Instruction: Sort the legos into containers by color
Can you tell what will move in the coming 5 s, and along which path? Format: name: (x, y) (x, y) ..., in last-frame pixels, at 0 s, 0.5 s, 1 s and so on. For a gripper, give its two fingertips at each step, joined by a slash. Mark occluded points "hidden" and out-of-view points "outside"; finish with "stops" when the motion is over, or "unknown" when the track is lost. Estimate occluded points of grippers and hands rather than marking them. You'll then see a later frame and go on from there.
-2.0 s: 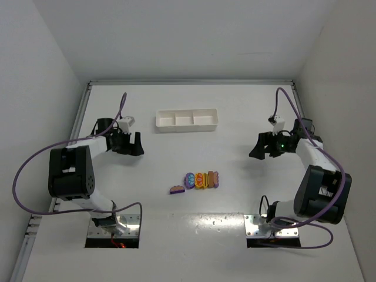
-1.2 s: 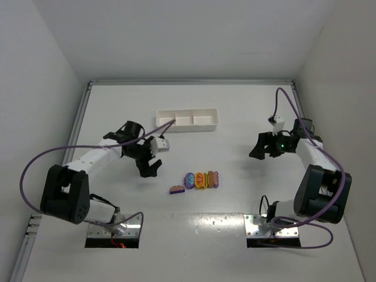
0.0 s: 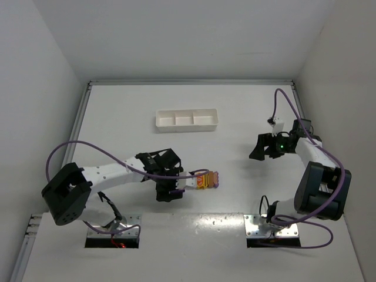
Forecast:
purple lego with tan pattern: (177, 190) hidden hidden hidden hidden hidden hidden (167, 119) stops
robot's left gripper: (171, 186)/(169, 202) (174, 186)/(174, 198) (177, 187)/(177, 192) (169, 152)/(171, 157) (167, 123)/(171, 125) (166, 115)/(170, 118) (157, 116)/(168, 120) (164, 123)/(172, 133) (175, 170)/(176, 184) (184, 175)/(184, 192) (186, 176)/(187, 192)

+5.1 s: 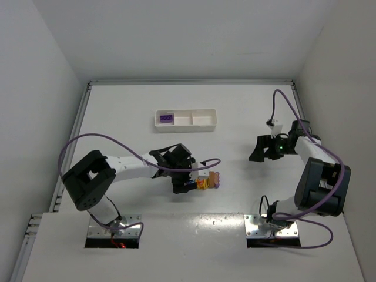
round yellow lego with orange pattern: (200, 180) (200, 180) (200, 180) (201, 181) (199, 176) (202, 166) (212, 159) (221, 165) (225, 164) (223, 162) (201, 156)
yellow lego with black stripes: (206, 180) (206, 180) (207, 180) (207, 180) (204, 175) (208, 165) (218, 158) (227, 164) (230, 163) (231, 159) (239, 126)
robot's left gripper: (186, 176)/(187, 192) (187, 172)/(189, 188) (192, 173)/(192, 189) (192, 175)/(192, 189) (187, 169)/(189, 183) (189, 161)/(192, 175) (201, 154)/(206, 168) (211, 159)/(215, 173) (215, 158)/(218, 172) (213, 156)/(216, 170) (189, 150)/(194, 163)
robot's right gripper: (249, 159)/(262, 156) (249, 159)/(262, 156) (249, 160)/(262, 157) (249, 160)/(262, 157) (243, 157)/(253, 155) (233, 161)/(237, 160) (232, 163)/(233, 161) (231, 162)/(232, 162) (230, 163)/(230, 163) (231, 160)/(231, 160) (238, 129)/(239, 127)

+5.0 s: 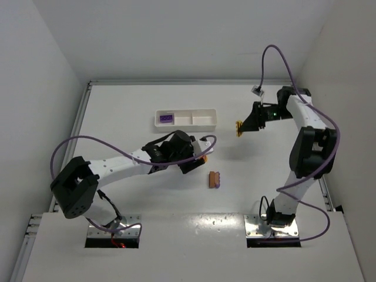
round purple lego with blue flower: hidden hidden hidden hidden hidden (166, 135) (169, 135) (175, 136) stops
round yellow lego with orange pattern: (202, 157) (183, 137) (171, 129) (169, 129) (171, 129) (172, 130) (175, 130) (182, 131) (182, 130) (182, 129) (184, 125)
yellow lego with black stripes: (239, 128) (228, 91) (203, 100) (195, 103) (199, 107) (202, 121) (205, 122) stops
robot's left gripper: (190, 152)/(195, 165) (170, 137)/(179, 147) (159, 131)/(169, 140) (158, 131)/(168, 140) (159, 132)/(169, 140) (160, 132)/(170, 140) (163, 133)/(173, 141) (170, 133)/(179, 142) (170, 132)/(179, 142) stops
robot's right gripper: (238, 130)/(239, 129) (225, 92)/(229, 90) (200, 99)/(205, 97) (195, 104)/(199, 102) (198, 108)/(203, 106) (195, 117)/(211, 110) (183, 120)/(190, 114) (177, 125)/(181, 123) (178, 126)/(182, 124) (180, 126)/(185, 125) (181, 128)/(182, 128)

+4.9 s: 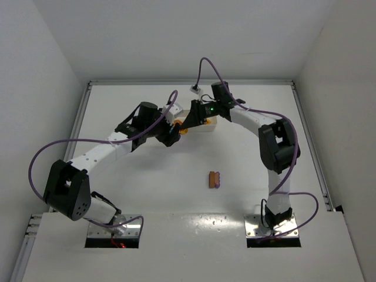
round purple lego with blue flower: (175, 134) (176, 136) (175, 129) (174, 123) hidden (166, 121) hidden (166, 122) stops
round yellow lego with orange pattern: (181, 127) (195, 115) (205, 116) (211, 116) stops
robot's left gripper: (170, 129)/(179, 139) (170, 131)/(179, 141) (168, 130)/(178, 140) (167, 114)/(177, 122) (165, 116)/(176, 122) (158, 113)/(171, 118) (177, 122)/(184, 135) (198, 177)/(196, 195) (210, 171)/(210, 190) (208, 170)/(210, 188) (211, 168)/(213, 187)
robot's right gripper: (181, 128)/(182, 128) (192, 118)/(194, 118) (210, 111)/(214, 110) (210, 119)/(220, 115) (209, 118)/(219, 114) (209, 119)/(219, 115) (220, 125)/(232, 118) (254, 142)/(271, 140) (266, 142)/(283, 143) (264, 143)/(279, 144) (263, 143)/(278, 145)

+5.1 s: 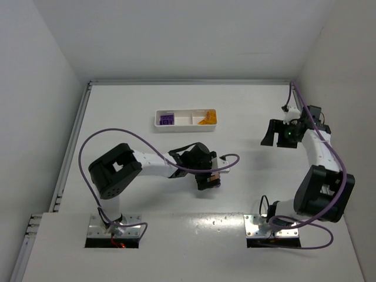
brown lego: (213, 179) (212, 176) (208, 168) (204, 154) (203, 148) (203, 147) (184, 146) hidden hidden hidden hidden
purple lego with tan pattern: (218, 179) (217, 176) (213, 168) (208, 153) (208, 147) (210, 144) (216, 130) (203, 109) (176, 112) (168, 110) (163, 116)
robot's left gripper: (212, 169)/(213, 187) (214, 172)/(215, 185) (205, 154)/(208, 168) (199, 144)/(204, 157) (201, 139)/(206, 153) (201, 139)/(206, 152) (180, 139)/(187, 151) (156, 124)/(166, 133) (134, 121)/(146, 127) (133, 125)/(145, 130) (133, 126)/(146, 131)
robot's right gripper: (262, 143)/(277, 145) (257, 143)/(269, 145) (235, 144)/(242, 146) (216, 140)/(221, 140) (207, 144)/(211, 145) (207, 144)/(209, 144) (215, 129)/(216, 130) (202, 112)/(206, 110) (171, 114)/(174, 112) (166, 109)/(169, 107) (159, 118)/(167, 113)

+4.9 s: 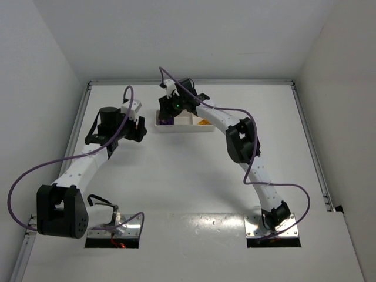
brown lego: hidden (149, 130) (167, 140) (182, 145) (186, 142) (188, 142) (189, 140) (191, 136) (192, 137) (190, 139) (186, 141)
robot's left gripper: (133, 126)/(146, 131) (141, 128)/(152, 134) (163, 135)/(170, 144) (181, 139)/(186, 151) (184, 135)/(189, 148) (186, 135)/(191, 148) (186, 135)/(191, 148) (176, 132)/(185, 147) (181, 142)/(182, 147) (181, 138)/(181, 141) (183, 139)/(182, 141)
robot's right gripper: (160, 117)/(167, 113) (167, 115)/(176, 109) (192, 122)/(195, 124) (191, 134)/(193, 137) (191, 136)/(194, 139) (188, 141)/(191, 143) (187, 142)/(189, 143) (191, 138)/(192, 138) (195, 136)/(196, 136) (190, 141)/(191, 141) (186, 142)/(187, 142)

